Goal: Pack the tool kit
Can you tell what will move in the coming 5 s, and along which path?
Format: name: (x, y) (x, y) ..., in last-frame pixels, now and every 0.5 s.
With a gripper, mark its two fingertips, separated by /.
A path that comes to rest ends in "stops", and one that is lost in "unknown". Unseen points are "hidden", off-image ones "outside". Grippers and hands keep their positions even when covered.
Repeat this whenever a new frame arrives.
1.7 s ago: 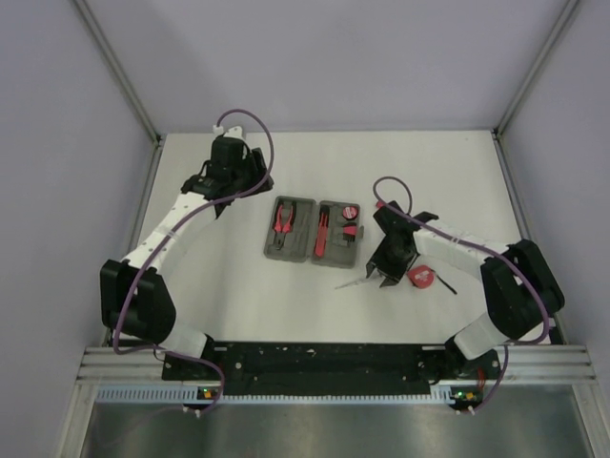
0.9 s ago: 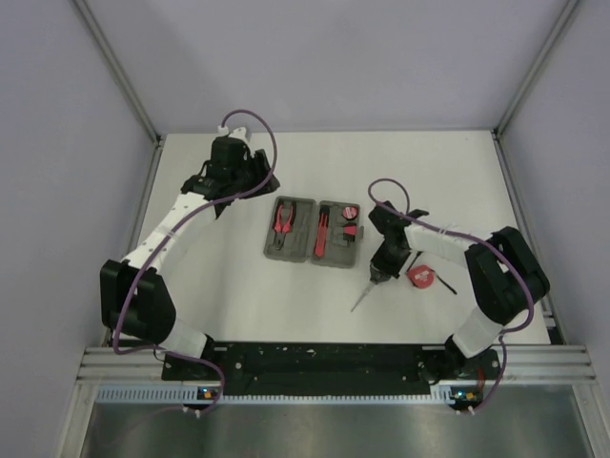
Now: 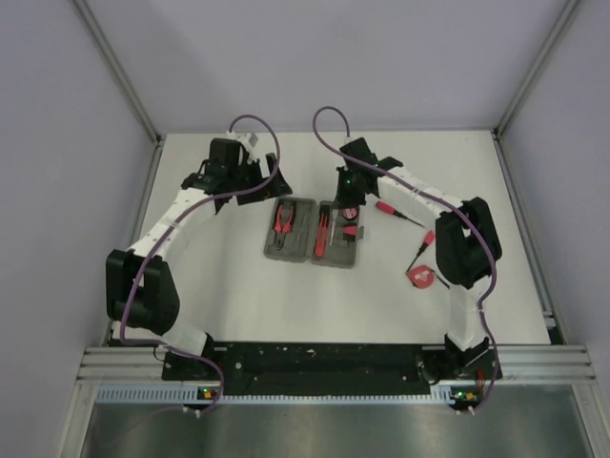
robot's left gripper: (265, 197)/(291, 191) (272, 199)/(291, 193) (275, 200)/(292, 194) (277, 200)/(292, 194) (279, 201)/(293, 196) (279, 202)/(294, 197) (289, 201)/(299, 196) (332, 196)/(334, 195) (336, 214)/(337, 214) stops
robot's right gripper: (336, 206)/(337, 206) (334, 212)/(335, 212) (336, 213)/(337, 213) (337, 209)/(338, 209) (337, 210)/(337, 210) (333, 210)/(341, 210) (332, 204)/(342, 205) (343, 235)/(346, 235) (337, 232)/(339, 233) (334, 238)/(335, 238) (335, 236)/(335, 236)

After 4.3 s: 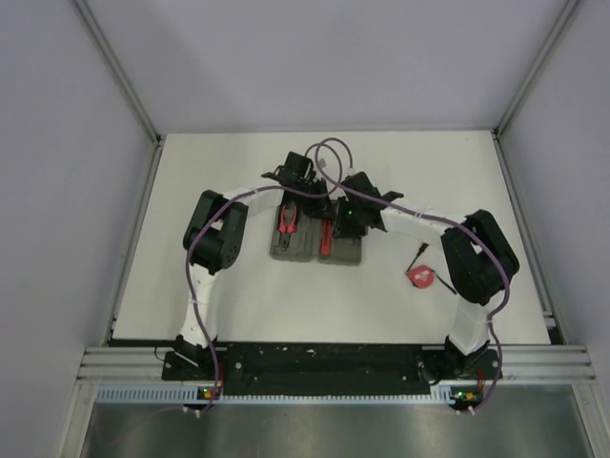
red-handled screwdriver: (420, 252) (420, 252) (420, 252) (420, 252) (420, 252) (420, 252) (420, 252) (420, 252) (417, 226) (356, 216) (317, 217)
robot's left gripper: (336, 218)/(337, 217) (335, 217)/(336, 217) (335, 218)/(337, 217) (336, 218)/(336, 218) (334, 207)/(338, 206) (300, 188)/(311, 184) (260, 206)/(282, 197) (256, 214)/(278, 204) (264, 241)/(279, 234) (271, 251)/(278, 247) (277, 264)/(282, 261)
robot's right gripper: (333, 235)/(335, 235) (335, 236)/(335, 236) (335, 236)/(335, 236) (334, 239)/(334, 239) (336, 223)/(337, 223) (396, 223)/(401, 226) (428, 238)/(440, 246) (429, 236)/(434, 239) (426, 213)/(429, 214) (349, 180)/(352, 181) (316, 201)/(319, 202)

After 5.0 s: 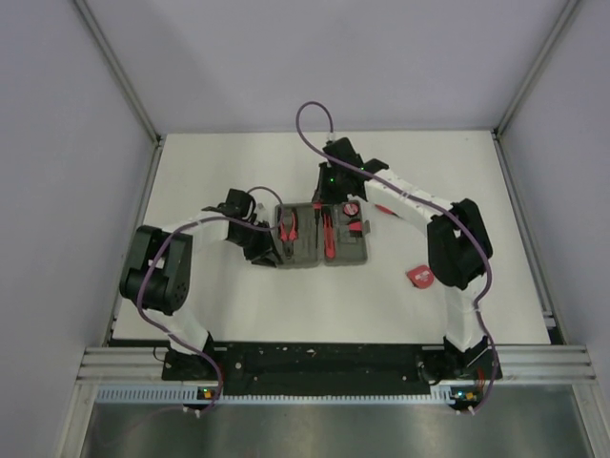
red-handled screwdriver: (316, 218) (306, 228) (304, 229) stops
robot's left gripper: (277, 264)/(282, 261) (262, 233)/(272, 229) (261, 234)/(271, 230) (261, 234)/(271, 230) (261, 234)/(272, 229) (282, 210)/(290, 206) (303, 205)/(307, 202) (306, 216)/(308, 214) (307, 220)/(308, 220) (306, 214)/(309, 212) (292, 190)/(299, 186)
robot's right gripper: (315, 201)/(319, 202) (304, 208)/(307, 208) (303, 210)/(306, 210) (300, 214)/(303, 214) (300, 215)/(309, 215) (306, 211)/(312, 211) (304, 252)/(307, 251) (303, 251)/(303, 251) (302, 251)/(302, 251) (302, 243)/(302, 243) (341, 214)/(343, 214)

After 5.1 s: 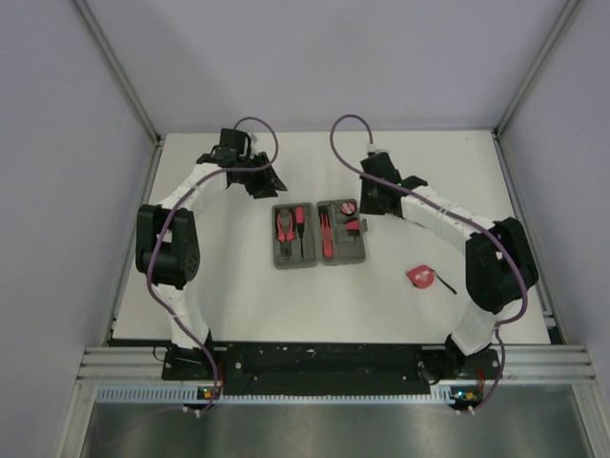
red-handled screwdriver: (399, 214) (399, 214) (399, 214) (400, 215) (403, 199) (359, 186) (308, 222) (309, 232) (312, 234) stops
robot's left gripper: (278, 194)/(286, 189) (266, 206)/(274, 201) (265, 208)/(273, 203) (264, 207)/(271, 202) (263, 204)/(269, 200) (265, 204)/(272, 200) (267, 205)/(273, 200) (268, 205)/(274, 200) (269, 204)/(275, 200) stops
robot's right gripper: (363, 208)/(367, 209) (383, 201)/(394, 216) (389, 201)/(392, 221) (390, 208)/(390, 215) (394, 201)/(395, 202) (352, 190)/(354, 191) (306, 232)/(307, 232) (311, 244)/(312, 244) (311, 242)/(313, 242) (315, 242)/(322, 241) (317, 241)/(322, 240)

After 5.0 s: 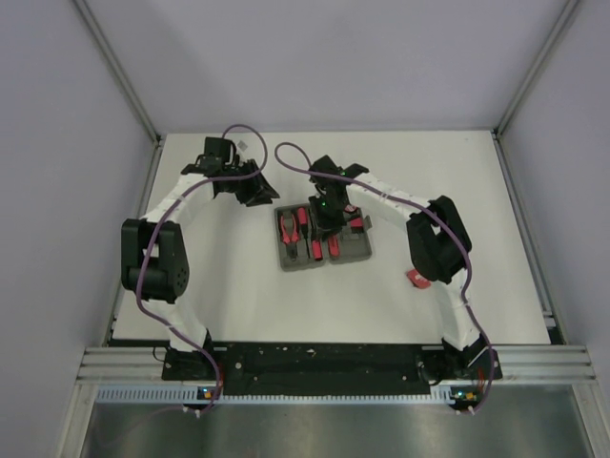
robot's left gripper: (273, 201)/(279, 196) (305, 208)/(308, 206) (308, 207)/(310, 206) (311, 213)/(312, 213) (312, 214)/(312, 214) (312, 211)/(315, 210) (301, 191)/(307, 189) (272, 199)/(280, 196) (266, 204)/(274, 200) (268, 204)/(274, 200) (272, 203)/(278, 199)
robot's right gripper: (317, 240)/(322, 240) (321, 243)/(322, 243) (316, 239)/(318, 239) (316, 241)/(317, 241) (316, 241)/(317, 241) (317, 239)/(318, 239) (352, 213)/(364, 215) (394, 252)/(427, 258) (405, 274)/(439, 281) (399, 274)/(431, 280) (399, 274)/(427, 280)

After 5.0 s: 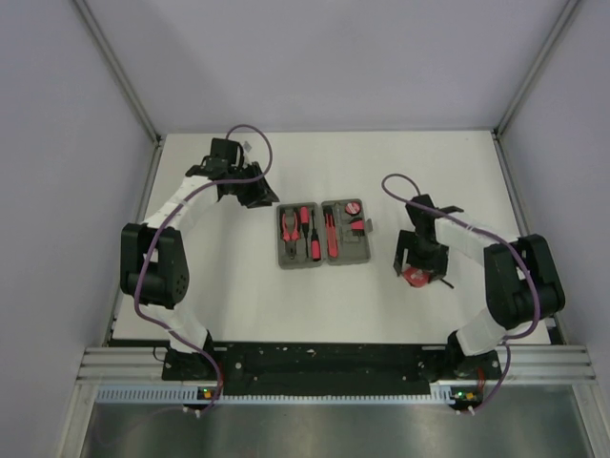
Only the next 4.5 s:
red tape measure: (417, 276) (404, 276) (401, 276) (396, 278) (396, 279) (386, 263) (360, 224) (341, 226) (339, 244) (352, 249)
robot's left gripper: (272, 203)/(278, 199) (272, 202)/(277, 199) (271, 201)/(277, 198) (272, 201)/(277, 198) (272, 201)/(277, 198) (271, 201)/(276, 198) (271, 200)/(276, 197) (259, 203)/(263, 200) stops
robot's right gripper: (400, 274)/(428, 280) (387, 270)/(418, 280) (384, 271)/(416, 270) (377, 274)/(405, 272) (380, 278)/(410, 275) (383, 277)/(406, 276) (358, 231)/(381, 231) (308, 218)/(329, 215) (327, 252)/(348, 247) (340, 249)/(362, 245)

